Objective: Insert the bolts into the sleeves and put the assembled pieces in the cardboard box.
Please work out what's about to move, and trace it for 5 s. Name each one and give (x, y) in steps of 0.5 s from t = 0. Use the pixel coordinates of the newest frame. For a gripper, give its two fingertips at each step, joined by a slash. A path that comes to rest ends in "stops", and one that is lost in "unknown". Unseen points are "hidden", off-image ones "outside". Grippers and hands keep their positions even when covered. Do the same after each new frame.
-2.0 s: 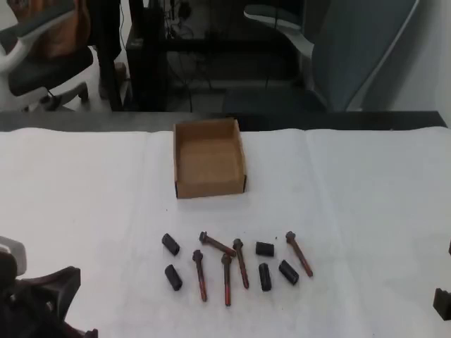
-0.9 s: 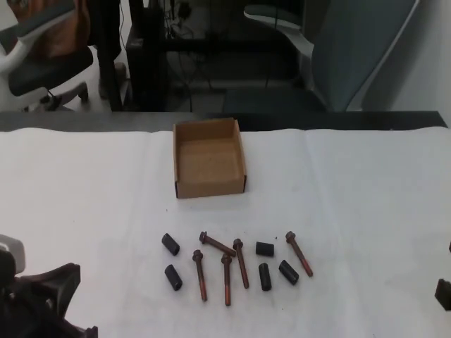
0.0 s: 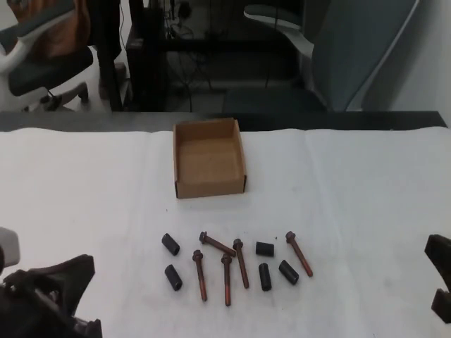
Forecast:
black sleeve: (173, 277) (173, 277) (173, 277) (173, 277) (172, 278) (170, 280) hidden hidden hidden (246, 179) (227, 149)
rusty bolt: (300, 254) (300, 254) (300, 254) (300, 254) (300, 254) (300, 254) (300, 254) (300, 254) (296, 202) (255, 65) (223, 41)
left gripper: (92, 260)/(85, 256) (103, 260)/(95, 255) (161, 249)/(157, 226) (185, 247)/(150, 248) (189, 267)/(152, 283) (187, 245)/(172, 254) (210, 173)/(200, 171) (217, 158)/(207, 154) (224, 145)/(216, 136) (246, 171)/(239, 159) (232, 148)/(224, 136)
right gripper: (426, 249)/(432, 237) (397, 260)/(409, 245) (404, 208)/(422, 192) (397, 165)/(414, 150) (388, 148)/(405, 134) (364, 170)/(373, 152) (317, 217)/(307, 189) (295, 250)/(301, 236) (288, 196)/(298, 186) (250, 62)/(258, 52) (216, 34)/(225, 21)

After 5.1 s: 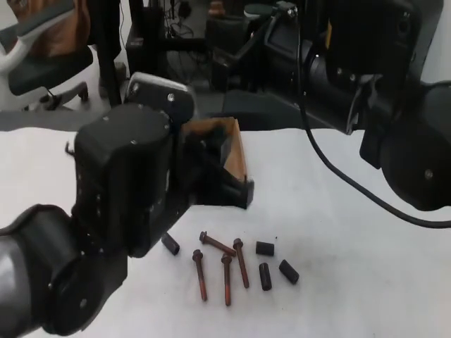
black sleeve: (222, 142) (220, 148) (218, 155) (216, 167) (214, 172) (214, 161) (213, 163) (210, 159) (205, 149) (201, 156) (208, 126)
rusty bolt: (218, 42) (213, 66) (209, 89) (207, 105) (210, 111) (210, 115) (207, 116) (207, 114) (205, 127) (200, 151) (208, 129)
left gripper: (228, 141)/(219, 129) (227, 148)/(216, 136) (225, 156)/(214, 143) (223, 168)/(211, 156) (220, 173)/(209, 162) (220, 164)/(208, 153) (220, 166)/(207, 154) (217, 161)/(204, 149) (211, 151)/(199, 139) (207, 155)/(196, 144) (214, 123)/(204, 115)
right gripper: (209, 35)/(218, 20) (205, 57)/(214, 43) (200, 79)/(210, 66) (198, 95)/(208, 82) (201, 100)/(211, 87) (201, 105)/(211, 92) (198, 106)/(208, 93) (196, 103)/(208, 90) (196, 115)/(206, 103) (197, 67)/(227, 50) (237, 101)/(261, 85)

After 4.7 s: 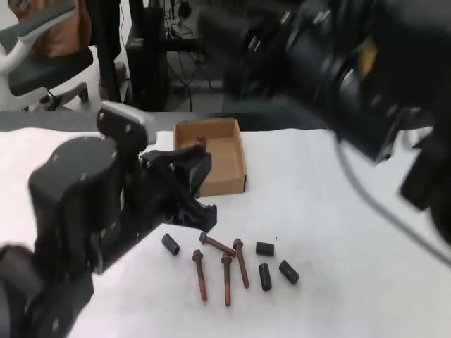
black sleeve: (202, 161) (212, 103) (209, 125) (212, 143) (213, 152) stops
rusty bolt: (201, 165) (212, 105) (209, 126) (212, 144) (214, 152) stops
black sleeve: (289, 272) (289, 272) hidden hidden hidden (301, 277) (340, 245) (373, 219) (379, 217) (376, 214) (355, 178)
left gripper: (209, 158)/(198, 147) (218, 100)/(208, 94) (216, 125)/(204, 120) (212, 112)/(200, 119) (219, 147)/(198, 153) (235, 223)/(197, 217) (227, 249)/(184, 249) (220, 266)/(172, 274) (213, 254)/(171, 270) (208, 255)/(185, 263) (209, 245)/(197, 248)
right gripper: (204, 30)/(236, 14) (259, 149)/(277, 133) (304, 285)/(285, 248) (302, 291)/(283, 260) (298, 289)/(290, 268) (293, 280)/(305, 270) (333, 246)/(345, 236) (366, 218)/(378, 207) (372, 216)/(384, 206) (369, 213)/(381, 202) (347, 179)/(358, 167)

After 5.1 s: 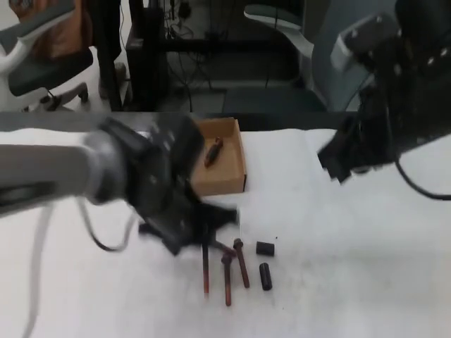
black sleeve: (347, 163) (301, 193) (261, 224) (239, 217) (231, 211) (229, 214) (232, 204) (230, 198) (230, 198) (228, 198) (230, 194)
rusty bolt: (205, 266) (195, 175) (203, 142) (216, 164) (221, 170) (226, 159) (226, 161) (225, 158) (225, 160) (225, 158) (227, 153)
left gripper: (211, 240)/(198, 242) (196, 146)/(186, 135) (205, 110)/(194, 94) (223, 133)/(209, 117) (229, 139)/(214, 123) (235, 125)/(220, 107) (237, 126)/(221, 111) (236, 123)/(219, 107) (237, 123)/(220, 108) (237, 119)/(219, 104) (236, 114)/(220, 102)
right gripper: (338, 165)/(349, 152) (290, 197)/(303, 179) (249, 229)/(263, 211) (228, 223)/(242, 204) (219, 217)/(233, 197) (217, 224)/(230, 199) (221, 211)/(234, 189) (220, 205)/(233, 182) (220, 205)/(233, 181) (217, 206)/(231, 181) (216, 202)/(232, 177)

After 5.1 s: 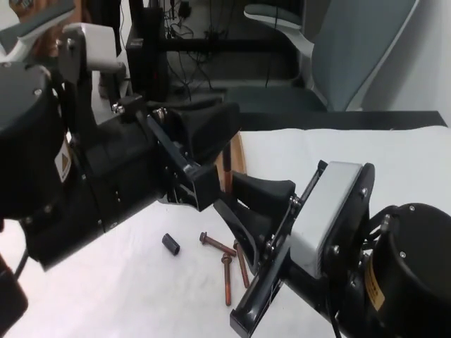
black sleeve: (230, 193) (231, 189) (234, 186) (245, 185) (233, 141) (226, 131) (226, 145) (228, 169) (229, 175) stops
rusty bolt: (227, 151) (228, 168) (232, 183) (244, 188) (234, 144) (227, 131) (225, 143) (224, 166) (223, 170) stops
black sleeve: (171, 244) (171, 244) (171, 244) (171, 244) (171, 244) (171, 244) (171, 244) (171, 244) (169, 246) (168, 248) (163, 220)
left gripper: (236, 113)/(220, 101) (240, 137)/(223, 126) (240, 141)/(217, 126) (221, 62)/(168, 32) (165, 167)/(147, 153) (146, 237)/(139, 230) (169, 248)/(163, 217) (180, 238)/(142, 241) (179, 239)/(146, 249) (177, 243)/(158, 250) (170, 216)/(155, 214)
right gripper: (216, 201)/(233, 176) (219, 197)/(235, 174) (223, 193)/(238, 172) (234, 188)/(247, 168) (225, 141)/(236, 128) (220, 131)/(231, 123) (220, 146)/(232, 139) (222, 161)/(230, 144) outside outside outside

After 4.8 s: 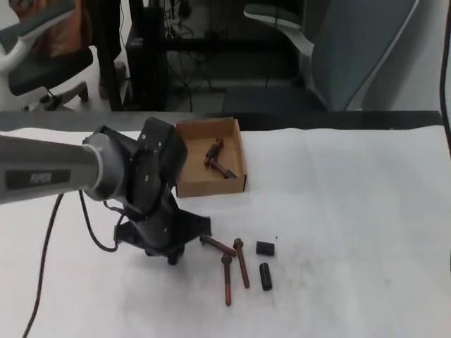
black sleeve: (172, 255) (149, 168) (141, 174) (136, 177) (152, 209) (183, 231) (208, 218) (203, 205) (194, 176) (184, 139) (177, 110)
rusty bolt: (242, 263) (242, 263) (243, 263) (245, 263) (234, 179) (219, 127) (211, 164) (205, 170) (194, 166) (185, 137) (177, 113)
left gripper: (180, 250)/(164, 254) (154, 165)/(142, 154) (146, 171)/(135, 161) (142, 174)/(130, 165) (159, 207)/(146, 197) (190, 232)/(177, 220) (215, 222)/(201, 207) (211, 210)/(196, 193) (201, 180)/(187, 164) (192, 139)/(179, 127) (185, 106)/(172, 96)
right gripper: outside (233, 214)/(256, 201) (235, 234)/(251, 224) (238, 248)/(250, 243) (228, 160)/(239, 153) (210, 105)/(224, 91) (200, 141)/(215, 123) (194, 146)/(210, 126) (205, 179)/(215, 153) (248, 239)/(242, 201) (282, 287)/(264, 239)

